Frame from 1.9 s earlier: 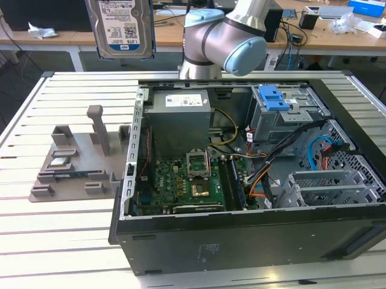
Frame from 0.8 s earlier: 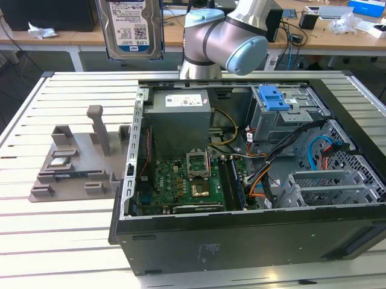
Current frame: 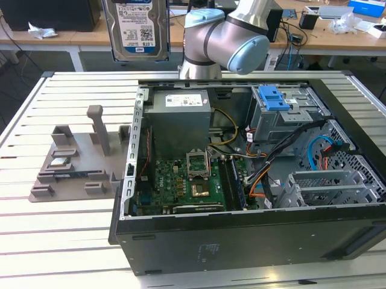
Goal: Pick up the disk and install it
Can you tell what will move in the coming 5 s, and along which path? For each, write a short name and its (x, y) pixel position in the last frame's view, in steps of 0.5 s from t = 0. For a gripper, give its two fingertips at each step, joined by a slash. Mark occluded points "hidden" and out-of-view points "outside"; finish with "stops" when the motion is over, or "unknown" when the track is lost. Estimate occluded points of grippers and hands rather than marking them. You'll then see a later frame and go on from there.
hard disk in blue caddy: (136, 21) (140, 23) (145, 26) (149, 28) (153, 30) (162, 32) (175, 34) (187, 35) (200, 37) (210, 41) (218, 47)
black robot gripper: outside outside outside outside (137, 14)/(139, 8) (145, 16)/(147, 10) (159, 18)/(159, 11) (172, 20)/(172, 13) (186, 22)/(185, 15) (196, 27)/(195, 20) (204, 34)/(202, 26)

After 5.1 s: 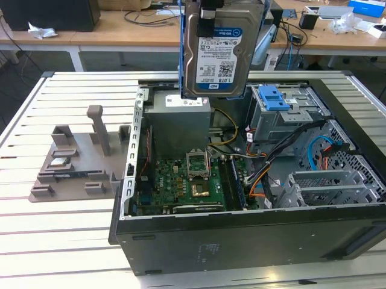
hard disk in blue caddy: (220, 48) (226, 52) (231, 56) (235, 61) (241, 68) (247, 75) (253, 82) (263, 84) (279, 87) (296, 94) (310, 101)
black robot gripper: (205, 36)/(204, 28) (211, 41)/(209, 32) (215, 45)/(214, 36) (219, 49)/(217, 41) (225, 58)/(223, 49) (231, 65)/(228, 55) (237, 72)/(235, 62) (248, 75)/(245, 64) (267, 76)/(262, 66) (285, 85)/(280, 75) (300, 93)/(294, 82)

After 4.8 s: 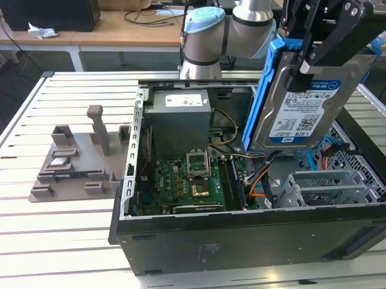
hard disk in blue caddy: (306, 99) (315, 104) (327, 108) (342, 109) (350, 109) (357, 109) (362, 109) (367, 111) (369, 115) (367, 124) (367, 126)
black robot gripper: (296, 90)/(291, 79) (305, 97)/(299, 86) (318, 101)/(312, 90) (336, 102)/(329, 90) (345, 102)/(337, 91) (352, 103)/(344, 91) (359, 103)/(350, 91) (365, 104)/(356, 93) (368, 109)/(360, 98) (367, 119)/(359, 107) (368, 121)/(360, 110)

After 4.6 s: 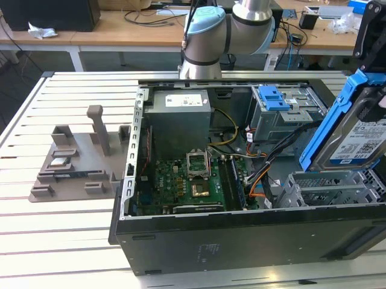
hard disk in blue caddy: (366, 126) (367, 127) (369, 127) (370, 128) (369, 129) (360, 138) (357, 142) (352, 143) (347, 148) (335, 164) (318, 188)
black robot gripper: (367, 120)/(359, 109) (369, 121)/(360, 110) (370, 122)/(362, 111) (371, 123)/(362, 111) (370, 124)/(361, 112) (363, 134)/(355, 122) (360, 137)/(352, 126) (355, 139)/(347, 128) (352, 144)/(344, 133) (351, 148)/(340, 131) (353, 153)/(336, 124)

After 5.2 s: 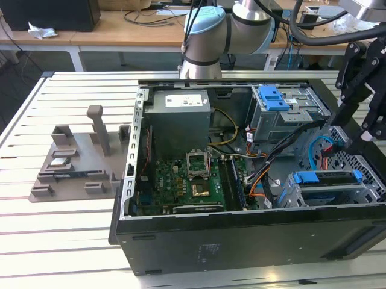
black robot gripper: (353, 153)/(336, 124) (347, 144)/(339, 130) (344, 139)/(341, 134) (345, 139)/(342, 135) (346, 139)/(343, 135) (347, 139)/(344, 135) (348, 140)/(345, 135) (350, 140)/(346, 136) (352, 143)/(348, 139) (355, 146)/(351, 142) (358, 148)/(355, 144)

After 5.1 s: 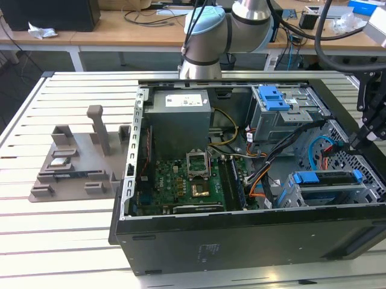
black robot gripper: (359, 148)/(355, 144) (359, 148)/(355, 144) (360, 150)/(354, 142) (363, 154)/(353, 138) (362, 153)/(352, 138) (361, 151)/(350, 136) (360, 150)/(350, 135) (361, 149)/(351, 134) (359, 150)/(349, 135) (355, 151)/(345, 137) (350, 152)/(341, 138)

